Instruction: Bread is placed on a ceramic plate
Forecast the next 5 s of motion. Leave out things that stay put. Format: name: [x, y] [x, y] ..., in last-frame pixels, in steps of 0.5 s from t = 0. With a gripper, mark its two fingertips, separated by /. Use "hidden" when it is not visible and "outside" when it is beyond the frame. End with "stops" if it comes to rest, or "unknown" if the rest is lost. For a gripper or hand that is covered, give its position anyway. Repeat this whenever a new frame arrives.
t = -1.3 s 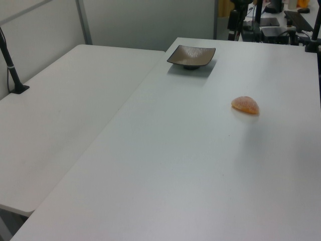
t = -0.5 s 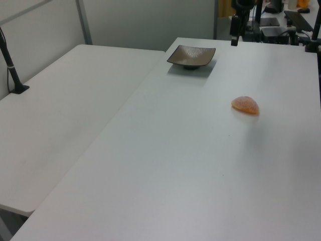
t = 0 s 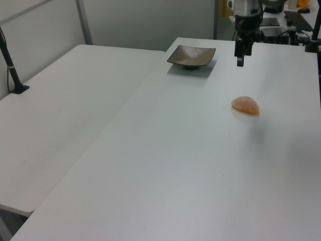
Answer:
bread roll: [245, 105] [245, 105] [245, 105] [245, 105] [245, 105] [245, 105] [245, 105] [242, 101] [235, 84] [222, 59] [209, 56]
gripper: [248, 56]/[240, 66] [255, 71]/[247, 81] [257, 79]/[248, 90] [253, 89]/[244, 99] [251, 94]/[243, 104] [250, 98]/[242, 109] [249, 102]/[244, 109] [247, 102]/[244, 106] [238, 81]/[235, 85] [226, 58]/[222, 60] [209, 56]/[205, 58]

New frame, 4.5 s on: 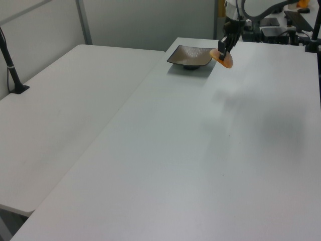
bread roll: [222, 58] [208, 56] [197, 52] [200, 47] [202, 47] [196, 56] stops
gripper: [226, 57]/[222, 60] [208, 56]/[204, 58] [200, 51]/[196, 52] [203, 48]/[198, 48] [207, 48]/[199, 47] [211, 48]/[197, 46] [210, 44]/[196, 43] [212, 39]/[198, 39] [227, 35]/[214, 38] [238, 38]/[226, 46] [243, 40]/[233, 49]

